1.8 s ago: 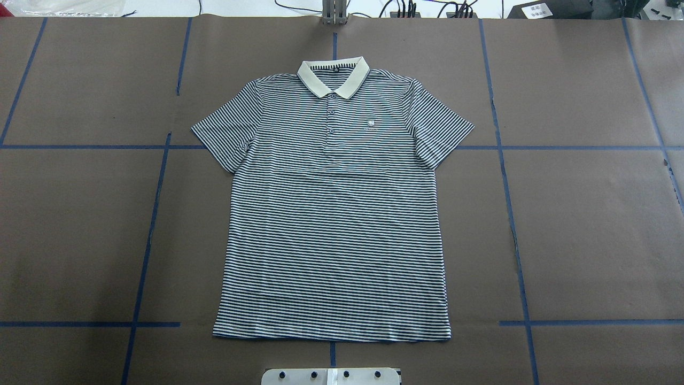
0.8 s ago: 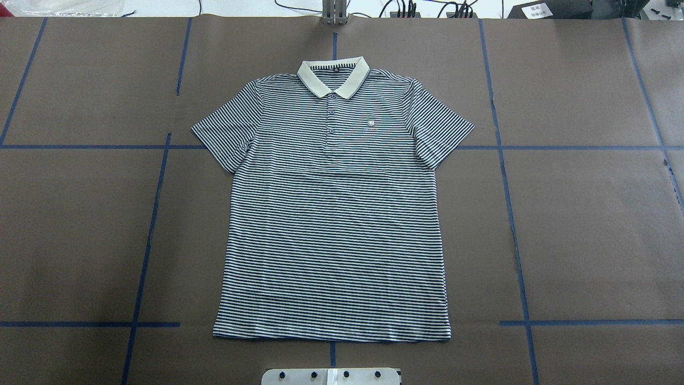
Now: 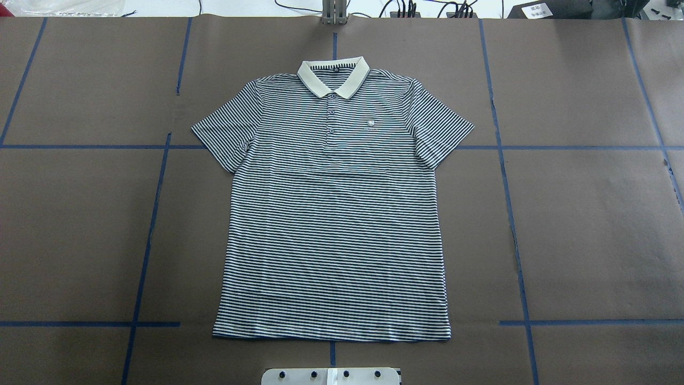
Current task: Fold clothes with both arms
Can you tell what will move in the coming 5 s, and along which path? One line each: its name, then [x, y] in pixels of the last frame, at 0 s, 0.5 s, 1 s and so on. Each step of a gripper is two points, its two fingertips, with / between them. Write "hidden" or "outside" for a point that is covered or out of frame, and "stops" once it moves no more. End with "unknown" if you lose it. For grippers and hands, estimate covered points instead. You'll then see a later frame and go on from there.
robot's right gripper: outside [532, 69]/[570, 67] [463, 74]/[492, 75] [450, 101]/[476, 100] [451, 114]/[477, 113] [455, 120]/[481, 119] [453, 125]/[477, 124] [454, 124]/[472, 124] [457, 122]/[457, 122] [433, 116]/[433, 116] [391, 110]/[391, 110]

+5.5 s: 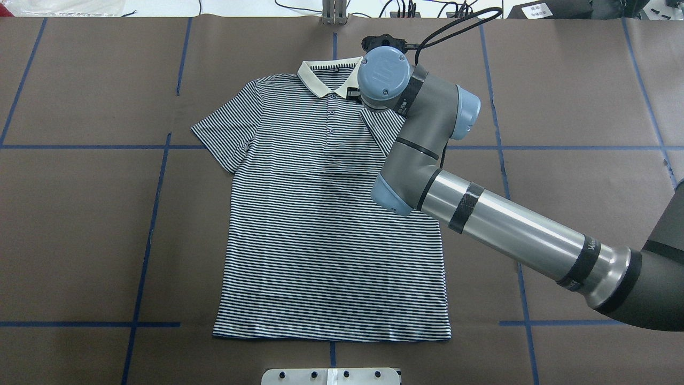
robot's left gripper: outside outside/[14, 57] [106, 61]/[139, 64] [162, 99]/[187, 95] [179, 115]/[201, 112] [186, 120]/[206, 117] [189, 123]/[208, 120] [197, 122]/[203, 122] [202, 123]/[202, 123] [216, 114]/[217, 114] [252, 105]/[252, 105]
robot's right gripper: [373, 103]/[380, 103] [379, 63]/[416, 64] [472, 46]/[513, 42] [497, 47]/[538, 41] [499, 48]/[539, 42] [501, 49]/[542, 43] [504, 52]/[544, 46] [506, 54]/[546, 49] stops

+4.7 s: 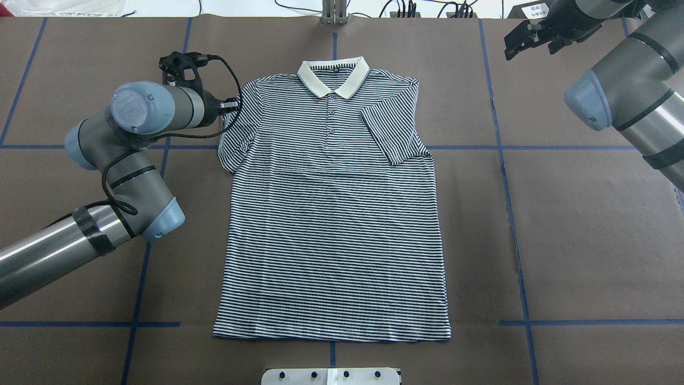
robot's left gripper: [229, 109]/[229, 109] [267, 104]/[267, 103] [276, 102]/[282, 101] [265, 109]/[297, 106] [261, 155]/[299, 153] [233, 226]/[270, 226] [216, 305]/[248, 303] [214, 318]/[244, 317] [212, 319]/[242, 319] [211, 321]/[240, 322] [211, 324]/[239, 324]
robot's right gripper: [508, 56]/[548, 51] [508, 56]/[548, 51] [506, 57]/[546, 52] [486, 65]/[527, 62] [426, 138]/[468, 142] [420, 240]/[462, 247] [419, 276]/[461, 283] stops

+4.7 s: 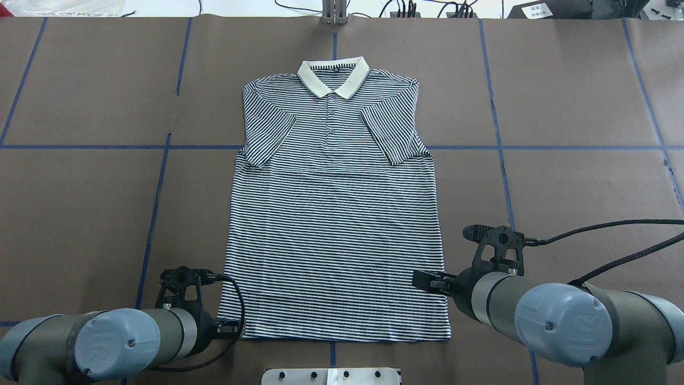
robot's left gripper: [211, 323]/[240, 323] [211, 325]/[239, 325] [219, 326]/[237, 326] [229, 326]/[230, 326] [234, 326]/[235, 326] [238, 326]/[239, 326] stops
robot's right gripper: [420, 276]/[464, 284] [421, 276]/[465, 284] [421, 276]/[464, 284] [420, 277]/[464, 284] [419, 295]/[456, 303] [422, 311]/[455, 316] [431, 321]/[463, 326] [433, 328]/[463, 332] [435, 331]/[460, 335] [442, 334]/[444, 335] [441, 328]/[442, 329]

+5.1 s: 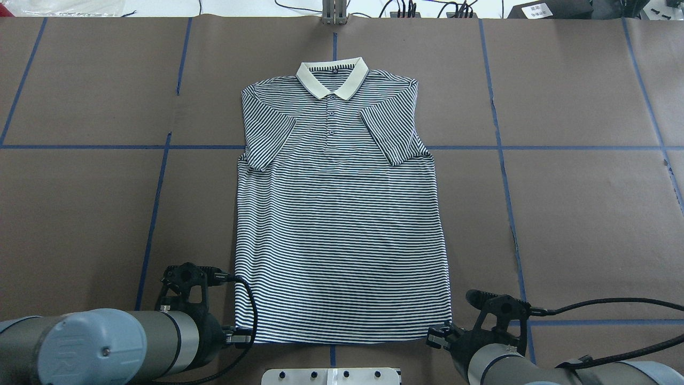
striped polo shirt: [338, 209] [342, 232] [339, 198] [336, 181] [333, 164] stops
robot's left gripper: [239, 330]/[240, 330] [221, 324]/[222, 324] [206, 229]/[207, 229] [205, 136]/[206, 136] [229, 95]/[230, 95] [231, 94]/[232, 94] [222, 98]/[236, 100] [208, 148]/[245, 152] [222, 194]/[244, 194] [224, 207]/[245, 208] [233, 210]/[246, 211]
robot's right gripper: [445, 327]/[445, 327] [480, 333]/[481, 334] [473, 257]/[474, 258] [456, 157]/[457, 157] [418, 106]/[419, 106] [413, 99]/[414, 100] [407, 102]/[420, 105] [407, 102]/[443, 106] stops

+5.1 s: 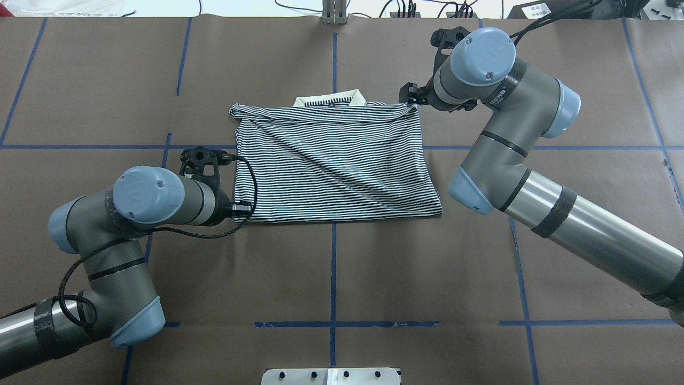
striped polo shirt: [332, 161] [313, 156] [286, 149] [269, 128] [266, 125] [266, 125] [266, 125] [266, 125] [266, 125] [265, 125] [281, 136]
robot's left gripper: [237, 211]/[242, 211] [227, 198]/[228, 198] [179, 134]/[180, 135] [186, 61]/[186, 61] [168, 50]/[190, 57] [157, 52]/[192, 63] [158, 54]/[193, 65] [159, 54]/[194, 65] [159, 54]/[194, 65] [161, 55]/[196, 66] [164, 58]/[198, 69]
robot's right gripper: [410, 103]/[448, 108] [410, 104]/[448, 108] [410, 104]/[448, 109] [407, 102]/[445, 107] [386, 103]/[424, 110] [344, 94]/[374, 102] [329, 104]/[352, 111] [329, 111]/[349, 117] [329, 111]/[349, 117] [335, 113]/[337, 113] [342, 126]/[343, 127]

